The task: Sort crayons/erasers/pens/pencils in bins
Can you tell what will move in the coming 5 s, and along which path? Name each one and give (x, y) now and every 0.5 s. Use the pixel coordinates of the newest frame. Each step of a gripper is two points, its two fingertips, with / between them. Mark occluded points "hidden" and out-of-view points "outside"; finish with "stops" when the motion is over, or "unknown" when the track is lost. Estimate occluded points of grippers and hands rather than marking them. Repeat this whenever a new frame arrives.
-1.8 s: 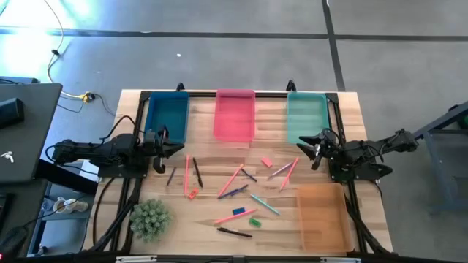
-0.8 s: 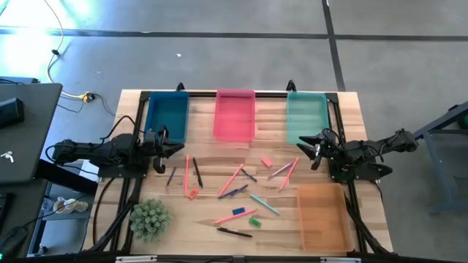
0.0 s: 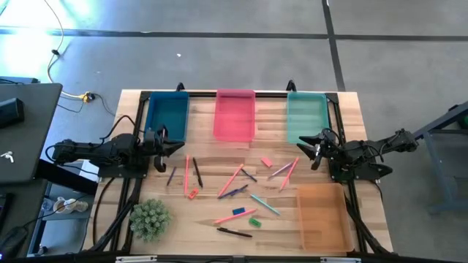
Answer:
robot's left gripper: (185, 144)/(185, 144) (184, 143)/(184, 143) (181, 139)/(181, 139) (182, 139)/(182, 141) (180, 131)/(179, 135) (174, 117)/(175, 120) (180, 138)/(184, 140) (183, 149)/(188, 150) (184, 155)/(190, 156) (183, 159)/(189, 160) (183, 159)/(189, 160)

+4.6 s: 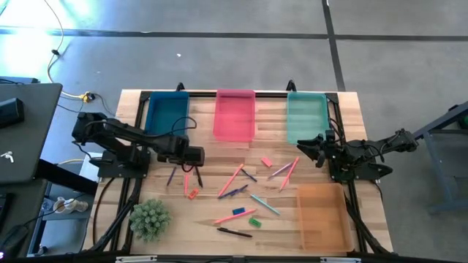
pink pencil: (186, 175) (186, 175) (186, 175) (184, 175) (185, 171) (185, 149) (176, 119) (174, 119) (172, 120) stops
robot's left gripper: (183, 160)/(189, 160) (183, 159)/(188, 159) (185, 158)/(190, 159) (188, 158)/(189, 159) (190, 155)/(190, 155) (188, 125)/(188, 125) (175, 97)/(176, 97) (175, 96)/(175, 96) (175, 102)/(176, 102) (175, 104)/(176, 104) (176, 105)/(181, 106)
robot's right gripper: (296, 146)/(297, 142) (296, 146)/(297, 142) (296, 146)/(297, 142) (296, 146)/(297, 142) (296, 146)/(297, 142) (298, 144)/(297, 140) (301, 135)/(301, 133) (305, 129)/(305, 127) (296, 131)/(298, 128) (284, 146)/(287, 142) (280, 158)/(283, 153)

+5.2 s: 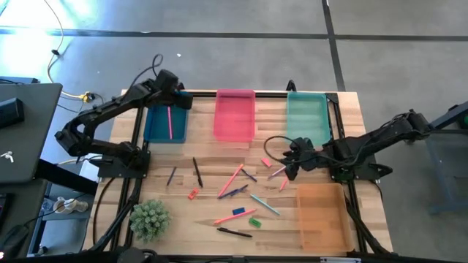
robot's left gripper: (180, 98)/(185, 100) (191, 106)/(194, 108) (194, 114)/(196, 117) (193, 113)/(196, 116) (193, 113)/(196, 116) (193, 112)/(196, 115) (193, 112)/(196, 115) (193, 112)/(196, 115) (192, 113)/(195, 116) (186, 122)/(190, 124) (182, 137)/(186, 140)
robot's right gripper: (278, 161)/(282, 155) (273, 163)/(277, 158) (269, 163)/(276, 157) (265, 166)/(271, 161) (269, 164)/(273, 161) (271, 165)/(273, 163) (263, 169)/(266, 167) (245, 160)/(247, 158) (234, 127)/(236, 125) (236, 123)/(238, 121) (239, 124)/(241, 122)

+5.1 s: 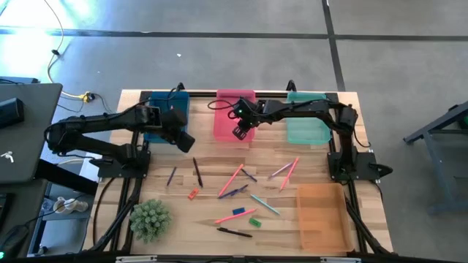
dark gray crayon: (171, 176) (171, 176) (171, 176) (171, 176) (171, 176) (171, 176) (175, 175) (186, 173) (197, 171) (207, 165) (216, 154)
robot's left gripper: (184, 138)/(188, 141) (183, 148)/(187, 151) (181, 156)/(184, 160) (171, 166)/(175, 169) (169, 172)/(173, 175) (168, 176)/(172, 177) (168, 177)/(172, 179) (171, 178)/(171, 178) (187, 181)/(187, 181) (213, 165)/(213, 165) (220, 154)/(220, 155)
robot's right gripper: (239, 126)/(241, 123) (241, 131)/(243, 128) (238, 128)/(243, 123) (237, 130)/(242, 124) (242, 126)/(245, 119) (243, 126)/(246, 118) (244, 124)/(247, 117) (249, 122)/(251, 115) (251, 134)/(251, 126) (245, 144)/(245, 136) (234, 147)/(233, 139)

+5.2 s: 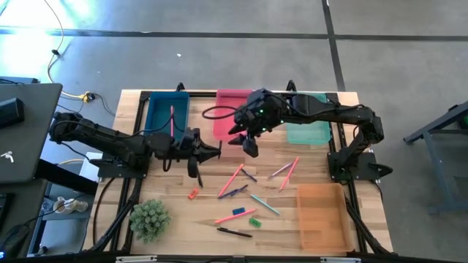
dark gray crayon: (220, 150) (220, 142) (220, 139) (221, 136) (221, 134) hidden hidden hidden hidden hidden (300, 122)
robot's left gripper: (221, 151)/(221, 151) (221, 143)/(221, 143) (221, 138)/(221, 138) (221, 136)/(221, 137) (222, 136)/(222, 141) (217, 120)/(219, 126) (209, 104)/(212, 109) (201, 98)/(205, 102) (199, 99)/(203, 104) (198, 102)/(202, 106) (198, 104)/(202, 108)
robot's right gripper: (229, 143)/(229, 134) (223, 138)/(224, 129) (217, 139)/(218, 130) (215, 135)/(216, 133) (220, 128)/(220, 127) (237, 110)/(237, 109) (260, 98)/(260, 98) (278, 93)/(278, 93) (292, 98)/(292, 97) (296, 111)/(297, 111) (297, 120)/(300, 119)

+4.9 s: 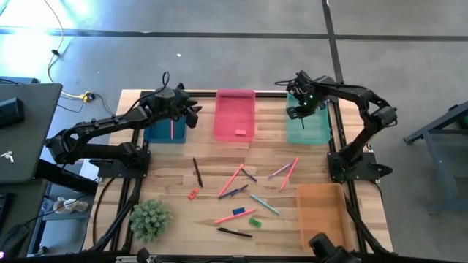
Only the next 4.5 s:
dark gray crayon: (302, 121) (294, 126) (292, 127) hidden (292, 127) stops
pink pencil: (290, 174) (290, 174) (290, 174) (290, 174) (290, 174) (290, 174) (290, 174) (295, 177) (302, 183) (301, 183)
robot's left gripper: (198, 103)/(202, 108) (197, 105)/(200, 109) (188, 113)/(191, 117) (189, 130)/(192, 135) (191, 136)/(194, 141) stops
robot's right gripper: (298, 119)/(300, 119) (298, 117)/(303, 115) (287, 124)/(292, 120) (285, 147)/(286, 140) (285, 162)/(285, 155) (280, 173)/(278, 166) (279, 176)/(277, 170) (277, 172)/(277, 171) (274, 166)/(274, 166) (286, 166)/(287, 165)

